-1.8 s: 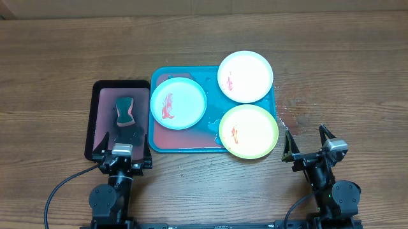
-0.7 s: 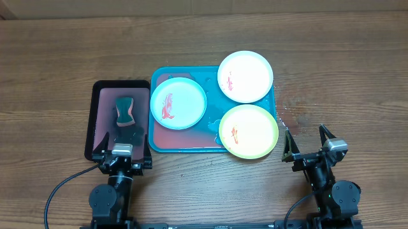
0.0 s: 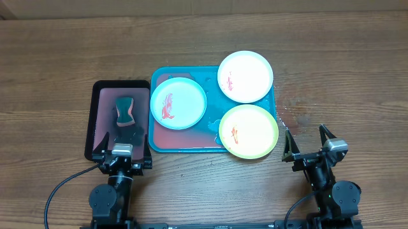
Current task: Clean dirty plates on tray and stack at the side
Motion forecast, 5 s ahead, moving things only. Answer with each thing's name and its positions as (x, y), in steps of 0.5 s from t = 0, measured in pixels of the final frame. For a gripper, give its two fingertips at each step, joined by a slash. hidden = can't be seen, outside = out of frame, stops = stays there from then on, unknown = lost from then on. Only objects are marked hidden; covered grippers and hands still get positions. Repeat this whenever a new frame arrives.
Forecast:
green and pink sponge: (125, 111) (125, 111) (125, 111) (125, 111) (125, 111) (125, 111) (125, 111) (125, 111) (125, 111) (127, 113) (146, 98)
robot's left gripper: (110, 133)/(145, 135) (105, 129)/(142, 131) (89, 117)/(131, 118) (107, 92)/(143, 93) (106, 101)/(139, 93) (82, 103)/(116, 90) (82, 103)/(114, 91) (103, 109)/(123, 103) (122, 111)/(131, 110) (126, 112)/(126, 112) (134, 82)/(134, 82)
robot's right gripper: (285, 132)/(319, 126) (290, 127)/(327, 120) (287, 99)/(325, 88) (267, 58)/(299, 52) (224, 68)/(247, 66) (208, 88)/(220, 87) (209, 102)/(211, 102) stops

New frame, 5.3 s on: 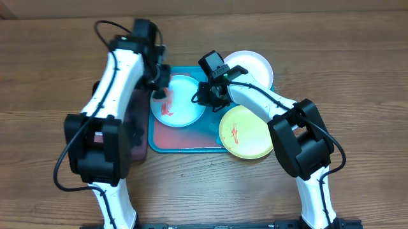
green and pink sponge: (160, 87) (163, 91) (166, 95) (170, 99) (186, 99) (171, 111) (182, 101) (175, 109) (173, 103) (175, 109) (166, 110)
robot's left gripper: (161, 88)/(162, 88) (161, 99)/(161, 99) (183, 104)/(183, 104) (168, 99)/(168, 99) (183, 96)/(183, 96) (172, 114)/(172, 114) (177, 100)/(177, 100) (170, 114)/(170, 114) (170, 103)/(170, 103) (175, 109)/(175, 109) (164, 113)/(164, 113)

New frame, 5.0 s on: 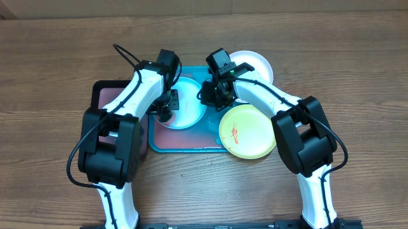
light blue plate: (179, 103) (186, 99) (193, 94) (193, 87) (194, 80) (212, 68) (254, 74) (303, 97) (306, 100) stops
green and pink sponge: (166, 110) (145, 96) (124, 81) (123, 84) (123, 86) (123, 86) (123, 86) (123, 86) (121, 88) stops
robot's left gripper: (164, 113)/(164, 113) (170, 81)/(170, 81) (120, 76)/(120, 76) (120, 81)/(120, 81) (120, 82)/(120, 82) (120, 82)/(120, 82) (120, 82)/(120, 82) (120, 82)/(120, 82) (120, 85)/(120, 85) (116, 85)/(116, 85) (117, 84)/(117, 84)
robot's right gripper: (209, 103)/(209, 103) (209, 103)/(209, 103) (223, 92)/(223, 92) (222, 87)/(222, 87) (214, 83)/(214, 83) (221, 92)/(221, 92) (324, 77)/(324, 77) (332, 113)/(334, 114) (308, 105)/(321, 113) (275, 130)/(287, 132) (279, 134)/(280, 134)

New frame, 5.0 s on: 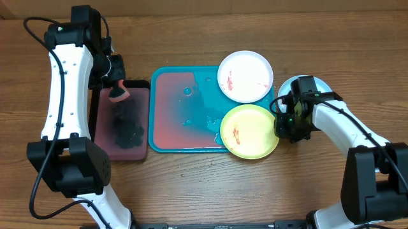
yellow plate: (250, 132) (231, 126) (192, 105) (187, 108) (184, 107) (186, 107) (185, 107) (185, 105) (185, 109) stops
green and pink sponge: (118, 90) (119, 89) (121, 89) (125, 87) (150, 82) (166, 96) (171, 108) (170, 106) (171, 113) (169, 113) (173, 110)
robot's left gripper: (116, 84)/(117, 84) (117, 84)/(117, 84) (117, 82)/(117, 82) (120, 83)/(120, 83) (152, 76)/(152, 76) (169, 95)/(169, 95) (172, 108)/(172, 108) (168, 103)/(168, 103) (170, 112)/(170, 112) (161, 110)/(161, 110) (179, 115)/(179, 115)
robot's right gripper: (279, 134)/(282, 134) (266, 131)/(266, 131) (219, 111)/(219, 111) (217, 116)/(217, 116) (209, 115)/(215, 116) (216, 108)/(217, 108) (216, 108)/(216, 108) (216, 108)/(216, 108) (215, 109)/(215, 109) stops

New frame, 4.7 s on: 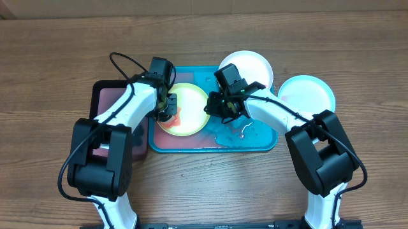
green and pink sponge: (168, 113) (176, 108) (166, 107) (180, 94) (176, 108) (183, 106) (181, 106) (175, 108) (169, 104) (160, 93) (152, 82)
robot's left gripper: (164, 112)/(164, 112) (181, 110)/(181, 110) (163, 108)/(163, 108) (189, 93)/(189, 93) (170, 111)/(170, 111) (191, 107)/(191, 107) (169, 117)/(169, 117) (183, 109)/(183, 109) (167, 118)/(167, 118) (182, 109)/(182, 109) (150, 77)/(150, 77)

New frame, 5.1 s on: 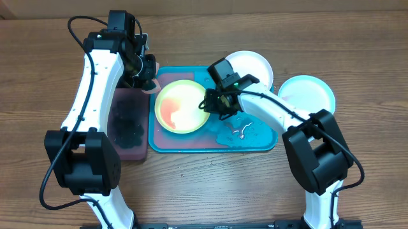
yellow plate: (182, 107) (183, 110) (189, 104) (202, 88) (206, 85) (210, 81) (229, 89) (282, 71) (310, 91) (306, 100) (306, 100)
robot's right gripper: (213, 108)/(213, 108) (210, 111)/(212, 112) (221, 108)/(221, 108) (234, 88)/(234, 88) (230, 82)/(230, 82) (232, 86)/(232, 86) (251, 92)/(251, 92) (323, 82)/(323, 82) (335, 111)/(335, 111) (315, 85)/(328, 94) (264, 86)/(272, 90)

